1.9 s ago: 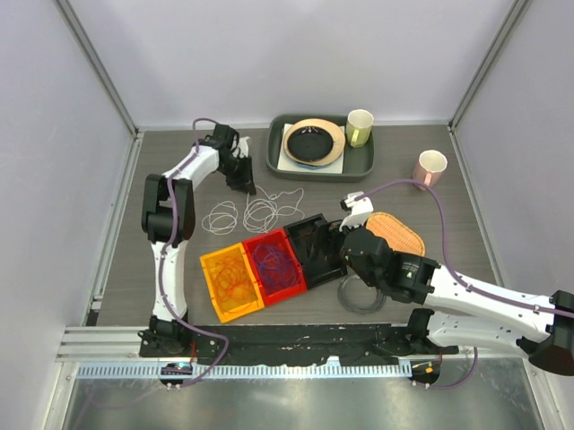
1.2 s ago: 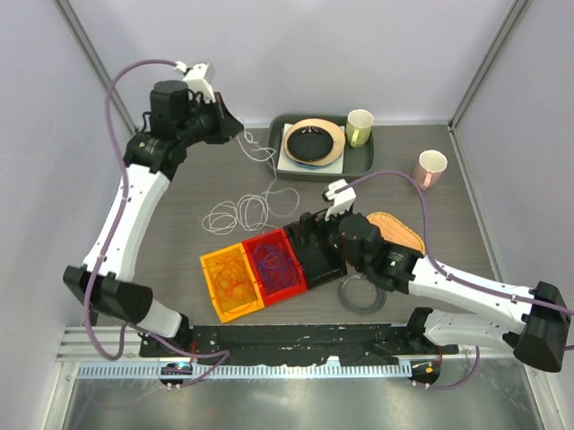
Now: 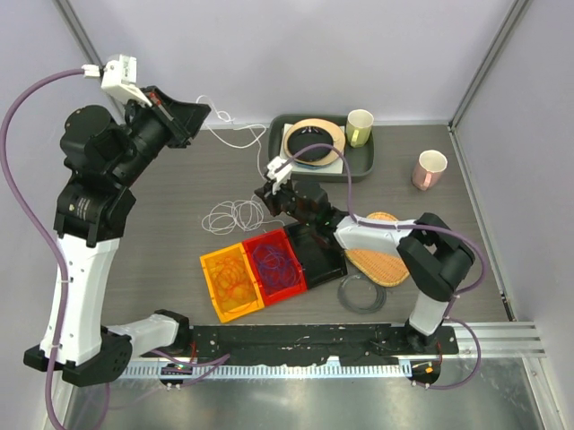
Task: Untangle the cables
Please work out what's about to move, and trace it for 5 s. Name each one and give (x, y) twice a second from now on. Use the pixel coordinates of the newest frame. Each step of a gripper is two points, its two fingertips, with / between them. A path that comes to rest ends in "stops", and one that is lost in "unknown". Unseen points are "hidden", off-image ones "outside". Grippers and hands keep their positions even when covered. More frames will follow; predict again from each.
white cable: (244, 142) (268, 154) (302, 208) (308, 244) (308, 247) (313, 248) (315, 250) stops
robot's left gripper: (207, 105)/(208, 105) (238, 138)/(238, 138) (296, 202)/(297, 202) (305, 232)/(305, 232) (297, 234)/(298, 234) (299, 235)/(300, 235) (291, 231)/(320, 233) (281, 207)/(314, 209) (216, 215)/(247, 205) (209, 221)/(238, 209) (217, 220)/(239, 211)
robot's right gripper: (256, 191)/(256, 191) (288, 155)/(288, 155) (310, 206)/(311, 206) (308, 234)/(308, 234) (304, 255)/(315, 253) (324, 236)/(339, 235) (341, 223)/(355, 224) (330, 229)/(339, 229) (315, 238)/(315, 238) (309, 239)/(318, 237) (317, 223)/(344, 220)

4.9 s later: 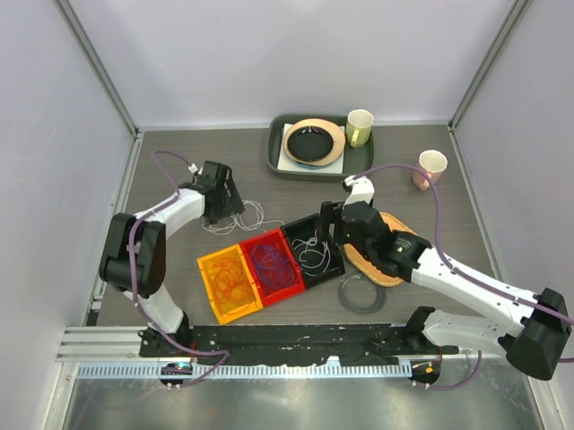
white cable: (249, 216) (249, 214) (252, 207) (254, 199) (256, 192) (264, 207) (267, 200) (300, 200) (304, 228) (307, 242) (310, 243)
robot's left gripper: (216, 221)/(239, 211) (232, 207)/(232, 207) (226, 152)/(227, 152) (233, 158)/(234, 158) (243, 165)/(244, 165) (247, 166)/(247, 166) (235, 172)/(254, 171) (212, 208)/(239, 198) (205, 228)/(232, 214) stops
robot's right gripper: (317, 223)/(344, 220) (321, 222)/(349, 219) (300, 217)/(327, 201) (274, 230)/(291, 202) (271, 222)/(288, 194) (257, 214)/(271, 199) (271, 206)/(272, 206) (304, 210)/(304, 210) (315, 241)/(315, 241) (314, 249)/(322, 245) (308, 237)/(337, 228)

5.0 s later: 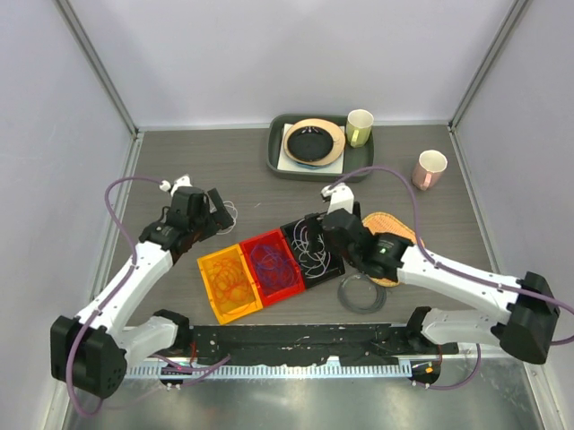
white cable: (220, 218) (220, 218) (220, 218) (220, 217) (220, 212) (229, 181) (248, 202) (250, 208) (250, 211) (269, 192) (295, 204)
robot's left gripper: (202, 231)/(230, 217) (205, 208)/(231, 195) (213, 207)/(225, 201) (220, 207)/(225, 204) (222, 198)/(222, 197) (219, 158)/(219, 157) (235, 160)/(236, 160) (240, 161)/(240, 161) (238, 161)/(240, 161) (213, 191)/(239, 181) (207, 231)/(233, 216)
robot's right gripper: (310, 234)/(340, 226) (330, 224)/(362, 219) (334, 223)/(367, 219) (334, 224)/(366, 220) (333, 223)/(365, 218) (298, 218)/(325, 201) (252, 215)/(273, 189) (248, 204)/(268, 184) (256, 190)/(256, 190) (281, 155)/(281, 155) (314, 178)/(314, 177)

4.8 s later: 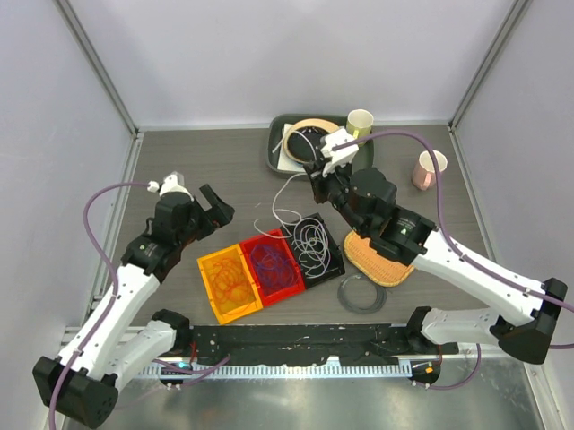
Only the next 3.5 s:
white cable: (287, 197) (312, 218) (310, 228) (308, 237) stops
robot's left gripper: (206, 223)/(232, 208) (208, 235)/(233, 219) (207, 235)/(233, 219) (208, 236)/(234, 221) (209, 238)/(235, 222) (208, 240)/(234, 224) (211, 232)/(238, 217) (211, 232)/(237, 216)
robot's right gripper: (305, 165)/(306, 165) (333, 186)/(333, 186) (329, 205)/(329, 205) (315, 245)/(315, 244) (308, 255)/(323, 251) (308, 236)/(339, 231) (337, 214)/(369, 217) (342, 209)/(373, 214)

